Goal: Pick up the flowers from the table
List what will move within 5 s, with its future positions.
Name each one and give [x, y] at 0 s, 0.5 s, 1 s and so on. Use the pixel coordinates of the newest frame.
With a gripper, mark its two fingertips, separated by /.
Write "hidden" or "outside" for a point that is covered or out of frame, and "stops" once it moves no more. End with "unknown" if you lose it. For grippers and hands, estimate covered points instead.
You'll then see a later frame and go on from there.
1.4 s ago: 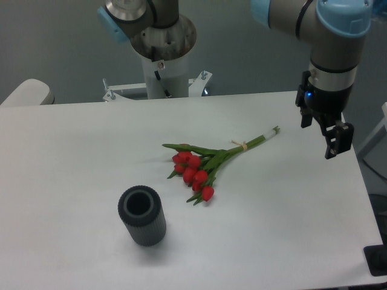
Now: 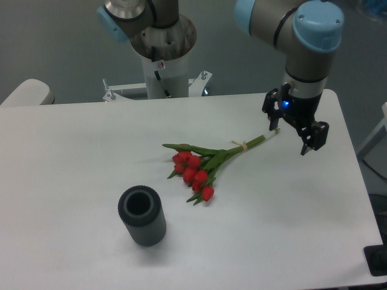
red tulip bouquet: [212, 161] [212, 161] [212, 161] [212, 161] [212, 161] [212, 161] [212, 162] [215, 164] [224, 172] [214, 178] [206, 184]
gripper: [304, 153]/[274, 130] [275, 152]/[248, 130] [249, 153]/[225, 131] [238, 157]/[215, 138] [233, 161]/[214, 140] [231, 162]/[213, 140] [229, 165]/[211, 146] [225, 163]/[220, 157] [239, 171]/[234, 165] [241, 182]/[233, 175] [219, 191]/[209, 183]

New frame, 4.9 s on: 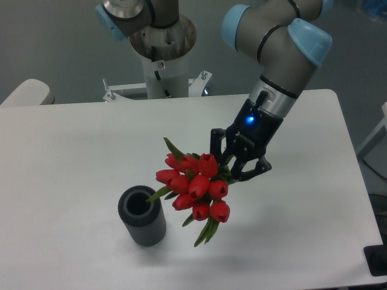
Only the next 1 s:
gripper: [222, 190]/[213, 182] [218, 195]/[209, 187] [217, 199]/[208, 191]

